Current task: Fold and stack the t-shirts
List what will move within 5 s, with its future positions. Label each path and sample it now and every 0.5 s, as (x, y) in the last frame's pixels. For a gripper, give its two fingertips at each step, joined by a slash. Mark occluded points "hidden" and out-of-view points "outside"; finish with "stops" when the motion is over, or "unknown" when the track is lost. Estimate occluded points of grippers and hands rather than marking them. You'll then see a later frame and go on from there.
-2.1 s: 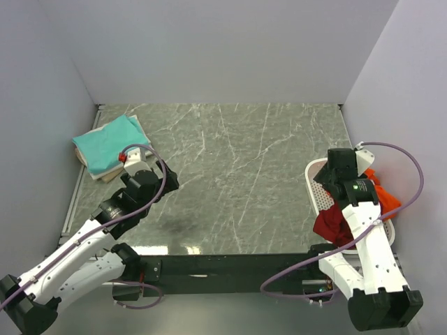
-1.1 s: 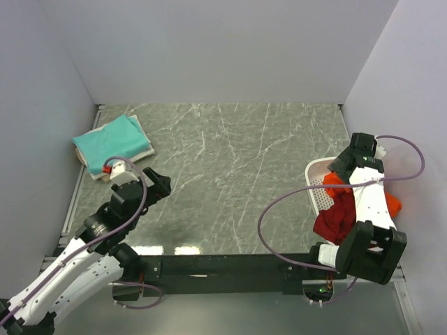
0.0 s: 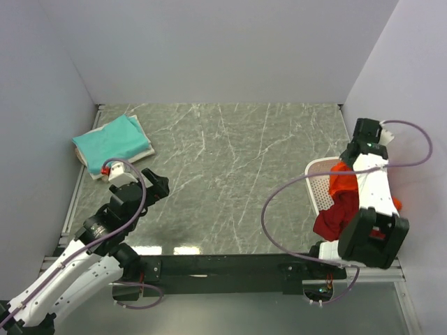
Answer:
orange t-shirt: (360, 186) (377, 168) (335, 133) (231, 113) (224, 183) (223, 185) (223, 185) (223, 184) (221, 178) stops
robot's left gripper: (145, 188)/(166, 178) (150, 187)/(171, 178) (150, 188)/(171, 179) (147, 192)/(167, 182) (149, 198)/(170, 187) (157, 215)/(177, 204) (157, 218)/(175, 208) (163, 204)/(167, 202) (169, 183)/(174, 181) (155, 180)/(172, 172) (145, 192)/(161, 181)
robot's right gripper: (350, 164)/(350, 164) (388, 123)/(388, 123) (344, 64)/(344, 64) (256, 49)/(256, 49) (262, 143)/(276, 148) (264, 183)/(275, 186) (278, 191)/(287, 195) (285, 190)/(290, 193) (284, 191)/(288, 194) (283, 193)/(288, 196) (284, 198)/(289, 200)

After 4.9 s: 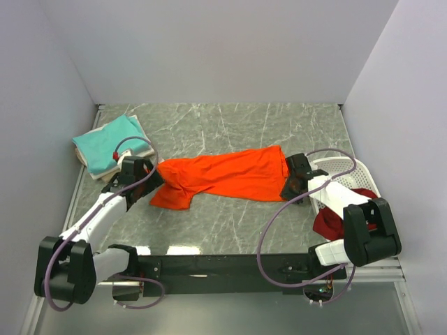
orange t-shirt: (222, 175) (221, 175) (221, 175) (221, 175) (221, 176) (218, 168) (211, 137) (200, 132) (210, 159) (216, 158) (210, 131)
robot's left gripper: (145, 190)/(161, 179) (144, 200)/(157, 189) (146, 206)/(155, 198) (148, 204)/(155, 198) (153, 199)/(153, 199) (152, 149)/(152, 149) (124, 69)/(124, 69) (32, 69)/(32, 69) (130, 53)/(130, 53) (145, 80)/(145, 80) (70, 74)/(70, 74)
robot's right gripper: (284, 197)/(289, 200) (284, 198)/(287, 200) (283, 196)/(283, 196) (283, 196)/(283, 196) (283, 196)/(283, 196) (283, 162)/(283, 162) (301, 102)/(301, 102) (364, 98)/(364, 98) (313, 99)/(313, 99) (301, 111)/(301, 111) (364, 100)/(364, 100)

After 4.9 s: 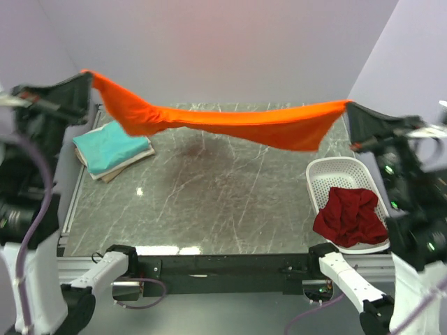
orange t-shirt: (213, 120) (199, 177) (211, 200) (215, 204) (215, 204) (215, 202) (211, 194) (209, 182) (210, 177) stops
robot's left gripper: (90, 69)/(90, 69) (59, 69)/(59, 69) (162, 106)/(177, 97) (162, 131)/(179, 122) (159, 181)/(177, 171) (158, 179)/(177, 171) (160, 162)/(179, 156) (164, 145)/(182, 140) (168, 145)/(187, 140) (159, 167)/(179, 160) (151, 172)/(171, 164)
robot's right gripper: (347, 97)/(347, 97) (359, 100)/(359, 100) (296, 118)/(299, 120) (277, 119)/(291, 123) (242, 166)/(255, 169) (244, 179)/(256, 184) (245, 173)/(257, 178) (249, 159)/(261, 166) (253, 157)/(266, 162) (251, 175)/(264, 179) (255, 183)/(268, 187)

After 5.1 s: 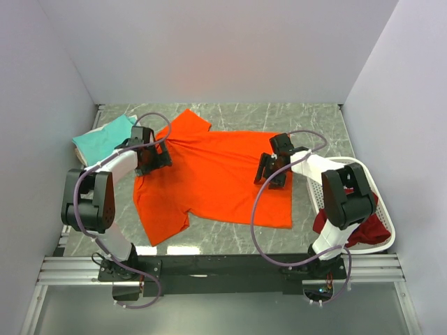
orange t-shirt: (210, 177) (213, 175) (214, 172) stops
robot's left gripper: (151, 172)/(170, 165) (152, 172)/(171, 165) (156, 157)/(175, 149) (156, 150)/(176, 142) (147, 195)/(163, 185) (149, 219)/(158, 211) (154, 221)/(158, 217) (157, 218)/(157, 218) (154, 214)/(154, 214) (151, 212)/(151, 212) (151, 212)/(151, 212)
robot's right gripper: (256, 182)/(269, 187) (264, 179)/(277, 185) (265, 176)/(278, 181) (265, 172)/(278, 177) (264, 168)/(277, 174) (264, 170)/(277, 176) (265, 173)/(278, 179) (270, 182)/(284, 188) (283, 207)/(292, 211) (288, 217)/(296, 221) (290, 220)/(294, 222)

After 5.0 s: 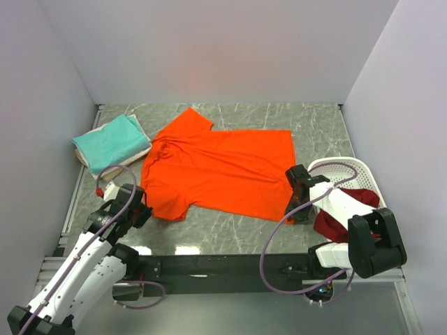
orange t-shirt: (214, 170) (213, 172) (212, 175) (212, 178) (215, 175) (216, 167) (215, 165) stops
robot's left gripper: (151, 211)/(151, 211) (147, 206)/(147, 206) (142, 218)/(142, 218) (146, 213)/(146, 213) (161, 186)/(161, 186) (161, 153)/(161, 153) (161, 147)/(161, 147) (158, 144)/(158, 144) (158, 144)/(158, 144) (157, 136)/(165, 133) (150, 151)/(167, 143)
robot's right gripper: (290, 220)/(294, 222) (291, 222)/(291, 222) (291, 226)/(291, 226) (289, 229)/(289, 229) (291, 213)/(291, 213) (290, 199)/(290, 199) (292, 191)/(292, 191) (293, 190)/(293, 190) (293, 186)/(293, 186) (291, 179)/(293, 180) (287, 169)/(295, 174)

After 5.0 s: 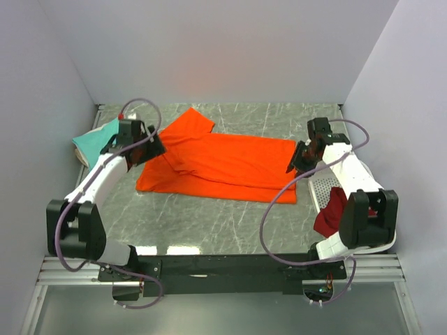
orange t-shirt: (214, 162) (214, 162) (214, 162) (214, 162) (215, 164) (217, 170) (216, 176) stops
robot's left gripper: (148, 157)/(165, 149) (132, 183)/(144, 174) (136, 188)/(144, 182) (139, 188)/(146, 183) (143, 185)/(143, 185) (139, 188)/(139, 188) (128, 197)/(136, 191) (143, 183)/(154, 176) (160, 184)/(170, 178) (164, 187)/(175, 182) (167, 189)/(177, 184)
robot's right gripper: (287, 172)/(294, 176) (290, 192)/(296, 194) (292, 200)/(297, 202) (292, 201)/(297, 204) (294, 201)/(294, 201) (297, 213)/(297, 213) (296, 221)/(298, 222) (282, 214)/(290, 217) (279, 215)/(286, 217) (280, 210)/(287, 212) (281, 205)/(288, 207)

